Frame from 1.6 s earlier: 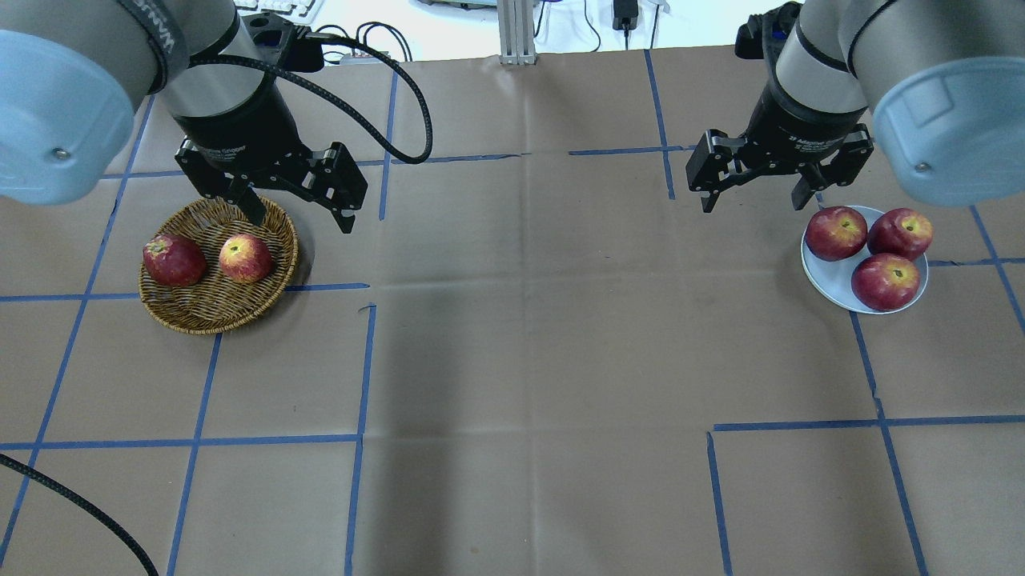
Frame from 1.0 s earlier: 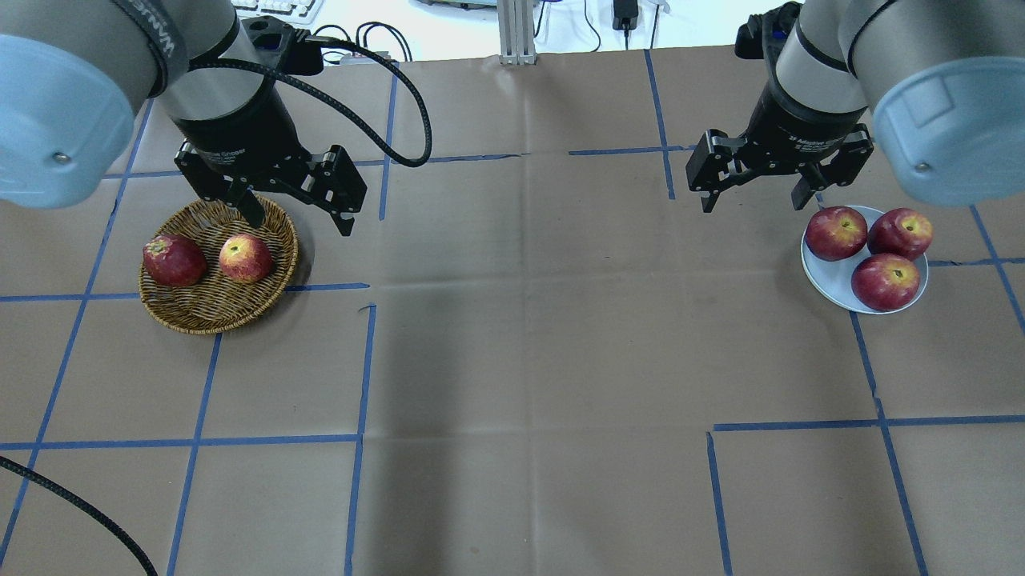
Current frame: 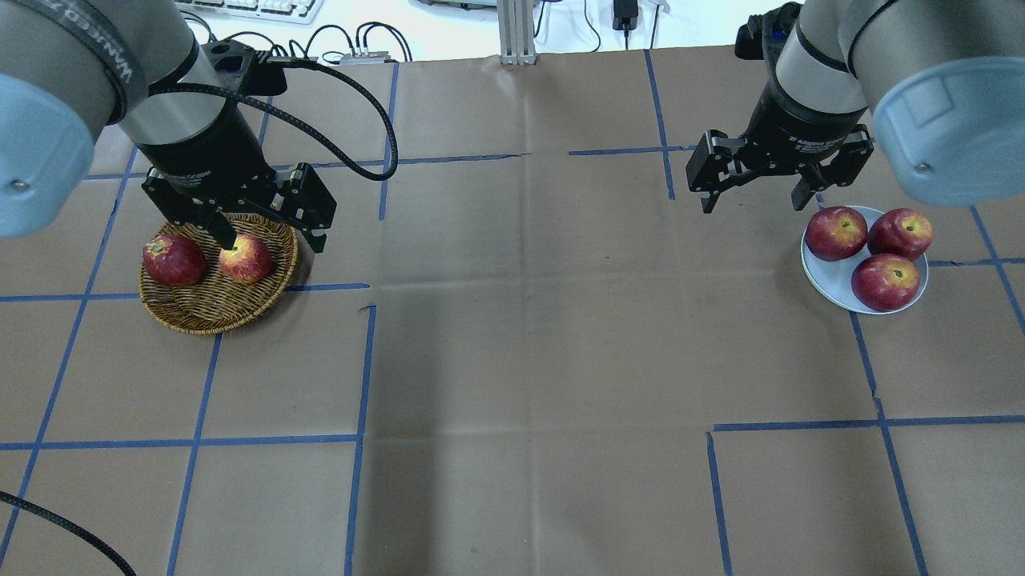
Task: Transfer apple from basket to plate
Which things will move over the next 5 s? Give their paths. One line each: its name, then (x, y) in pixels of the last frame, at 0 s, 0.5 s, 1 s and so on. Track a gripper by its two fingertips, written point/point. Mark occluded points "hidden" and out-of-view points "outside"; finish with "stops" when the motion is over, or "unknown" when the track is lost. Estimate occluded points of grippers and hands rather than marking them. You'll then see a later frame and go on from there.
red-yellow apple: (245, 258) (245, 258) (245, 258) (245, 258) (245, 258) (244, 258) (242, 259) (237, 258) (253, 241) (345, 233) (471, 256)
robot's left gripper: (238, 243)/(320, 246) (238, 270)/(320, 272) (229, 258)/(302, 266) (210, 227)/(270, 237) (211, 218)/(265, 227) (222, 228)/(273, 236) (224, 249)/(273, 255) (231, 257)/(262, 259) (226, 235)/(259, 236) (323, 228)/(359, 227) (453, 254)/(489, 250)

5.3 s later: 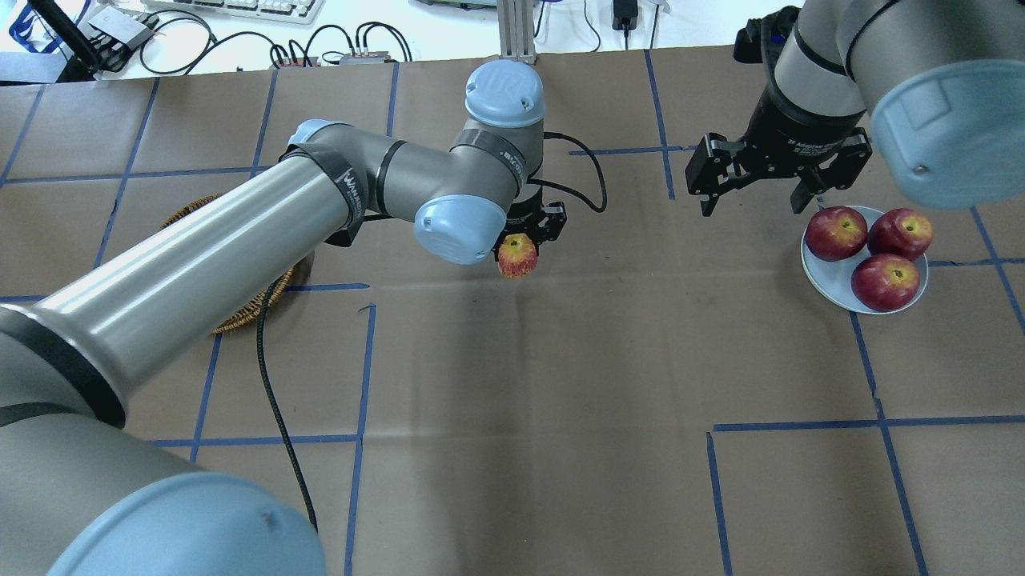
robot's left gripper: (496, 253)/(530, 248) (506, 252)/(539, 248) (509, 256)/(541, 252) (509, 259)/(541, 255) (497, 245)/(550, 238) (427, 208)/(493, 205) (306, 203)/(379, 209) (262, 217)/(338, 229) (258, 229)/(334, 242) (258, 245)/(334, 257) (254, 239)/(330, 251)
robot's right gripper: (709, 207)/(791, 205) (709, 207)/(791, 205) (709, 207)/(792, 205) (709, 207)/(792, 205) (710, 206)/(793, 204) (709, 203)/(792, 201) (677, 193)/(757, 194) (563, 213)/(631, 216) (512, 238)/(571, 242) (505, 251)/(560, 255) (501, 260)/(553, 263)

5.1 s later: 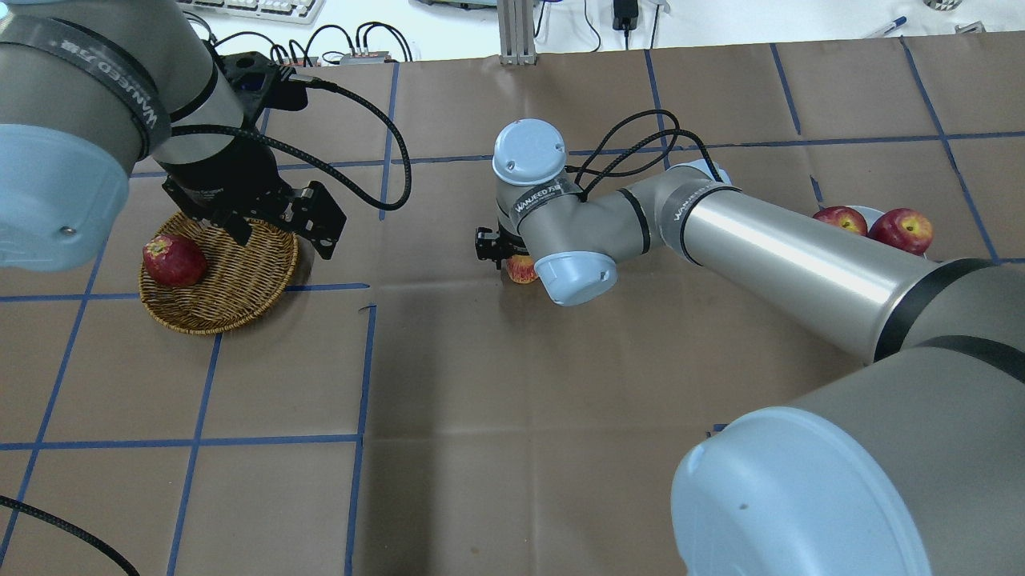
red-yellow apple: (524, 261) (522, 237) (588, 201) (722, 187) (868, 212) (905, 224) (900, 226) (896, 227) stops
robot's right gripper: (502, 261)/(552, 263) (508, 238)/(541, 240) (565, 200)/(600, 203) (711, 191)/(750, 190) (843, 217)/(881, 211) (876, 228)/(911, 221) (871, 232)/(905, 225) (867, 231)/(922, 220) (866, 220)/(927, 207) (807, 219)/(880, 211) (720, 232)/(801, 228)

